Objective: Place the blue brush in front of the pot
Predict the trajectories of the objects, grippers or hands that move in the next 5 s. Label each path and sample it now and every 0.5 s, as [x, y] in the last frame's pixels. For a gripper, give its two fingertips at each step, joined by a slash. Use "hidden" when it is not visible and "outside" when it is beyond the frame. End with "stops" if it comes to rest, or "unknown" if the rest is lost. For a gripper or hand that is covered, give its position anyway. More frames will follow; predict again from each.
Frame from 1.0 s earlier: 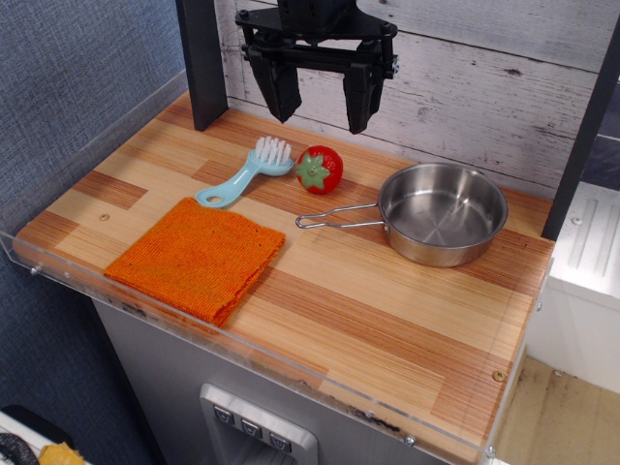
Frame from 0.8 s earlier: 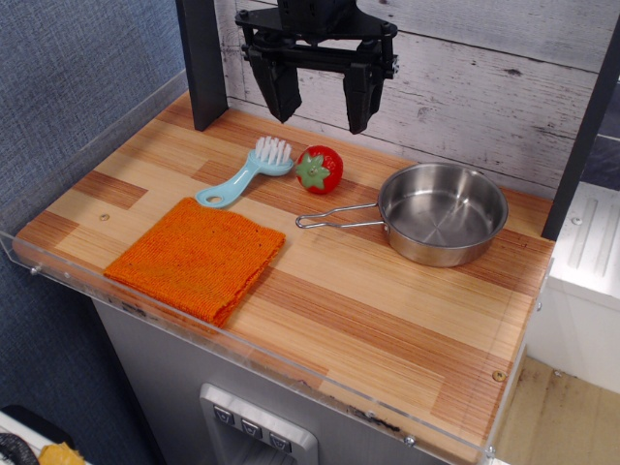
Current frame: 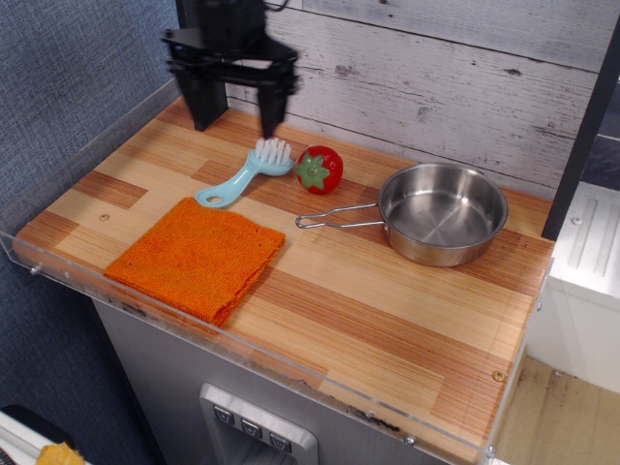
light blue brush: [248, 172] [248, 172] [248, 172] [248, 172] [248, 170] [250, 169] [223, 142] [259, 147] [340, 177] [305, 248] [345, 299]
black robot gripper: [202, 127]/[268, 138] [198, 132]/[247, 155] [201, 144]/[244, 170] [213, 163]/[254, 187] [232, 172]/[271, 195] [239, 167]/[276, 185] [211, 142]/[256, 153] [241, 145]/[297, 156] [318, 171]/[384, 187] [279, 239]/[347, 252] [322, 287]/[384, 303]

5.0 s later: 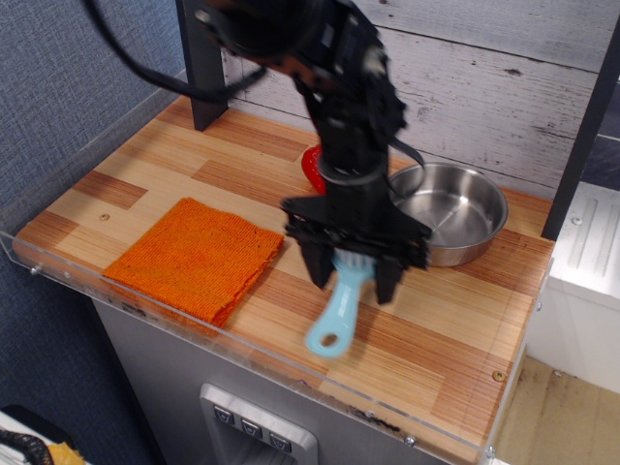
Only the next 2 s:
light blue brush: [345, 299] [357, 307] stops
black robot gripper: [322, 287]/[384, 303] [333, 290]/[396, 311] [322, 265]/[397, 290] [291, 149]/[368, 167] [278, 131]/[350, 147]

